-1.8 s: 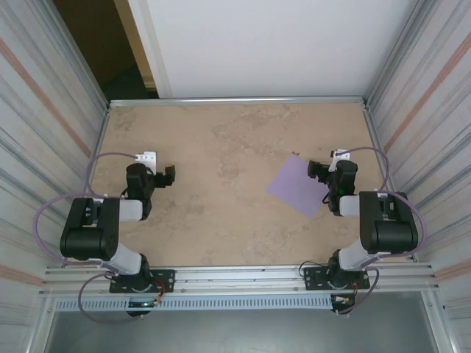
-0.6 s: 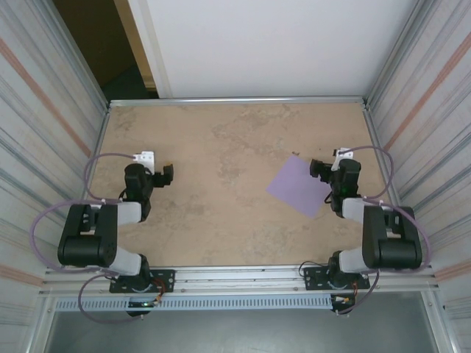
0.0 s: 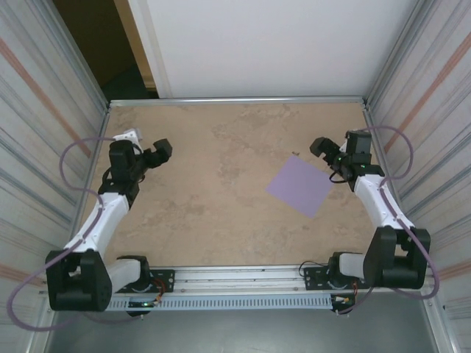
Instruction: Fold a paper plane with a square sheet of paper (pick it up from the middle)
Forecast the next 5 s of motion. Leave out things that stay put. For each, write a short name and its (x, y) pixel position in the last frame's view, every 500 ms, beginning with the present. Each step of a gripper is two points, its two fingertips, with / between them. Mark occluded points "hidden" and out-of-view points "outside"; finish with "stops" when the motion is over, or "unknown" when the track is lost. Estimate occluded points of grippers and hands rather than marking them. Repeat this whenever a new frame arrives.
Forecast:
purple square sheet of paper: (301, 185) (301, 185) (301, 185) (278, 182) (239, 193) (239, 193) (238, 193) (237, 192) (233, 190) stops
robot's left gripper: (145, 151)/(167, 143) (203, 157)/(219, 151) (233, 167)/(247, 161) (220, 164)/(234, 157) (212, 172)/(223, 164) (223, 189)/(235, 182) (222, 196)/(234, 189) (221, 198)/(235, 189) (222, 196)/(236, 187) (221, 197)/(232, 190) (222, 193)/(227, 190)
robot's right gripper: (315, 146)/(334, 160) (308, 175)/(319, 190) (308, 171)/(320, 186) (281, 170)/(295, 180) (242, 180)/(255, 184) (252, 183)/(264, 188) (251, 188)/(261, 192) (250, 189)/(259, 192) (243, 189)/(250, 192) (236, 190)/(243, 193) (247, 189)/(255, 194)

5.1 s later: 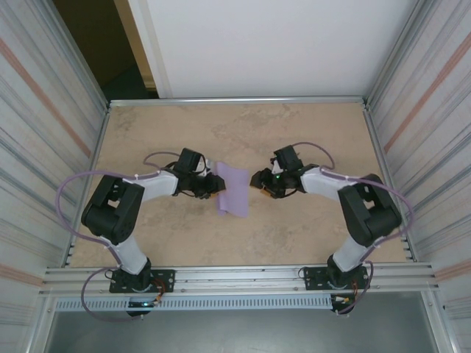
purple square sheet of paper: (230, 190) (233, 166) (243, 161) (252, 156) (252, 157) (252, 158) (259, 162) (266, 175) (255, 189) (246, 190) (246, 191)
robot's left gripper: (222, 191)/(226, 189) (227, 170)/(230, 168) (243, 160)/(245, 157) (244, 157)/(246, 154) (243, 158)/(244, 155) (241, 161)/(243, 158) (236, 168)/(242, 159) (213, 173)/(223, 158) (212, 184)/(222, 170) (226, 194)/(237, 187) (232, 195)/(242, 191)
robot's right gripper: (251, 185)/(260, 190) (274, 167)/(285, 178) (272, 160)/(279, 175) (266, 149)/(270, 162) (258, 155)/(260, 165) (263, 157)/(264, 161) (266, 161)/(266, 161) (270, 153)/(270, 153) (242, 177)/(242, 177) (250, 188)/(250, 188) (252, 192)/(252, 192)

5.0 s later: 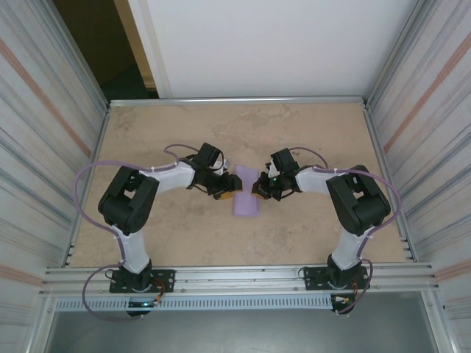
robot's right gripper: (252, 192)/(252, 192) (252, 192)/(252, 192) (259, 179)/(265, 183) (265, 180)/(271, 184) (264, 180)/(270, 184) (264, 183)/(270, 186) (264, 183)/(269, 186) (262, 185)/(267, 189) (258, 188)/(262, 191) (250, 190)/(253, 192) (251, 193)/(252, 195)

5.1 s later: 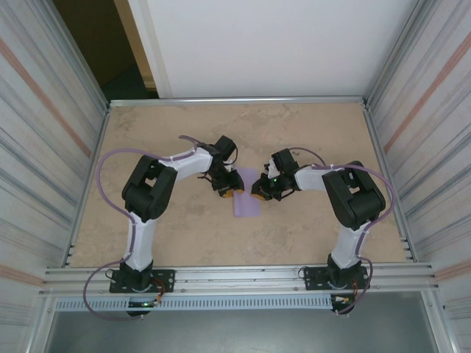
purple square sheet of paper: (247, 192) (245, 191) (243, 190) (243, 190) (243, 190) (242, 189) (242, 188) (241, 189) (241, 190) (239, 190) (237, 186)
robot's left gripper: (233, 200)/(240, 198) (233, 195)/(242, 192) (246, 188)/(249, 187) (248, 189)/(248, 189) (245, 192)/(245, 192) (239, 194)/(240, 194) (221, 195)/(222, 195) (243, 192)/(243, 192) (218, 184)/(219, 184) (242, 184)/(243, 184) (224, 173)/(225, 172)

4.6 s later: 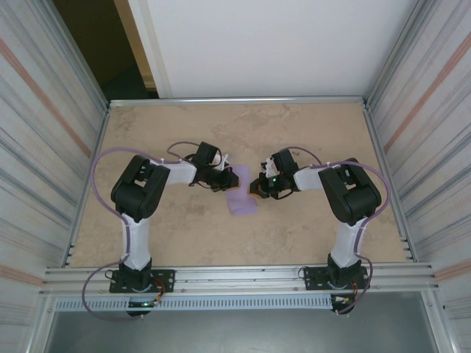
purple square sheet of paper: (239, 190) (236, 186) (235, 185) (245, 195) (250, 201) stops
robot's left gripper: (239, 186)/(240, 185) (224, 172)/(225, 172) (239, 186)/(240, 186) (251, 199)/(252, 199) (251, 198)/(252, 198) (250, 183)/(252, 183) (246, 189)/(248, 189) (244, 194)/(246, 194) (234, 189)/(236, 189) (250, 187)/(252, 187) (236, 176)/(238, 176)
robot's right gripper: (250, 195)/(250, 195) (250, 194)/(250, 194) (274, 190)/(274, 190) (259, 198)/(259, 198) (259, 201)/(259, 201) stops

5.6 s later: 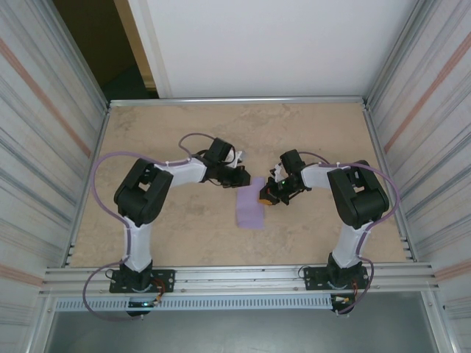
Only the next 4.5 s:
robot's left gripper: (249, 184)/(250, 184) (241, 180)/(243, 179) (235, 173)/(236, 173) (244, 192)/(245, 192) (229, 186)/(230, 186) (245, 196)/(247, 195) (226, 189)/(227, 189) (244, 210)/(246, 209) (228, 216)/(229, 216) (243, 217)/(244, 217)

